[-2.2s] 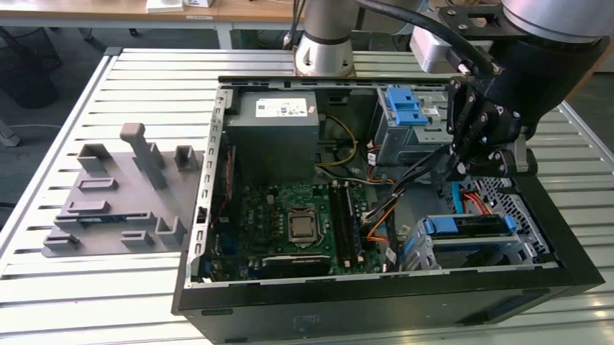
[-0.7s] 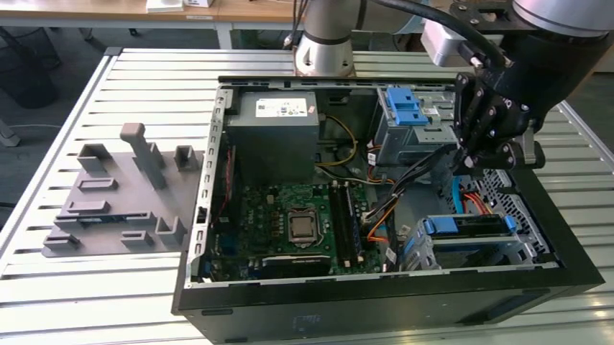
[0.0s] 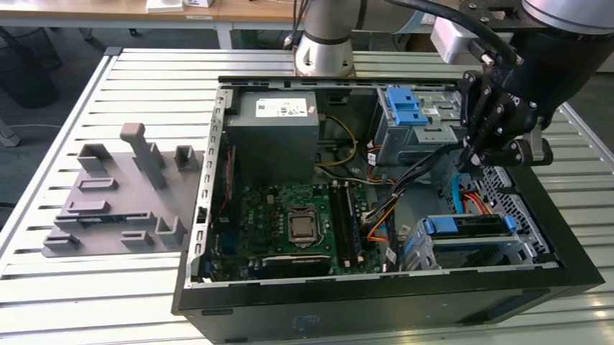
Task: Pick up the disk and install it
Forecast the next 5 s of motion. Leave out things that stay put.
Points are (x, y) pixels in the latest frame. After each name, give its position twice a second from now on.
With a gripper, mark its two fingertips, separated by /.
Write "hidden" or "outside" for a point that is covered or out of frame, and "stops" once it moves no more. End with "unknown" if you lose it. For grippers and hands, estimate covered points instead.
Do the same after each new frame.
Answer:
gripper: (466, 168)/(466, 168) (468, 166)/(468, 166) (471, 165)/(471, 165) (471, 164)/(471, 165) (470, 162)/(474, 169) (471, 160)/(476, 171) (470, 162)/(478, 176) (471, 165)/(480, 179) (472, 170)/(480, 183) (472, 174)/(480, 186) (474, 178)/(476, 181)

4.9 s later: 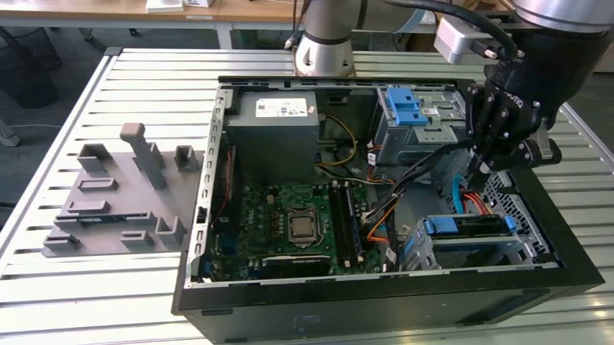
gripper: (474, 177)/(477, 182) (476, 181)/(476, 181) (477, 185)/(479, 188) (477, 188)/(481, 193) (477, 189)/(481, 194) (475, 188)/(482, 197) (475, 190)/(482, 199) (475, 192)/(482, 201) (475, 193)/(478, 197) (469, 184)/(471, 188) (467, 187)/(470, 191)

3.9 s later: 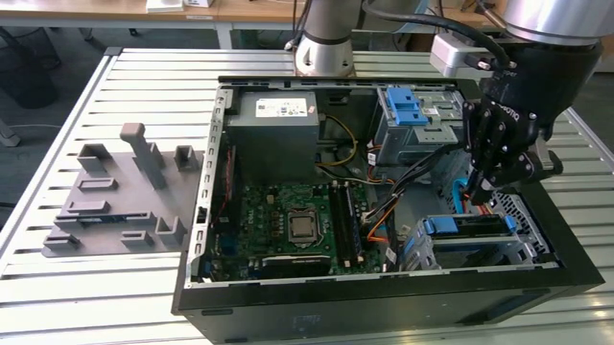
gripper: (476, 194)/(479, 199) (470, 186)/(472, 189) (467, 185)/(469, 189) (467, 193)/(469, 197) (464, 189)/(466, 193) (463, 191)/(465, 195) (465, 199)/(467, 203) (466, 204)/(468, 209) (467, 207)/(469, 211) stops

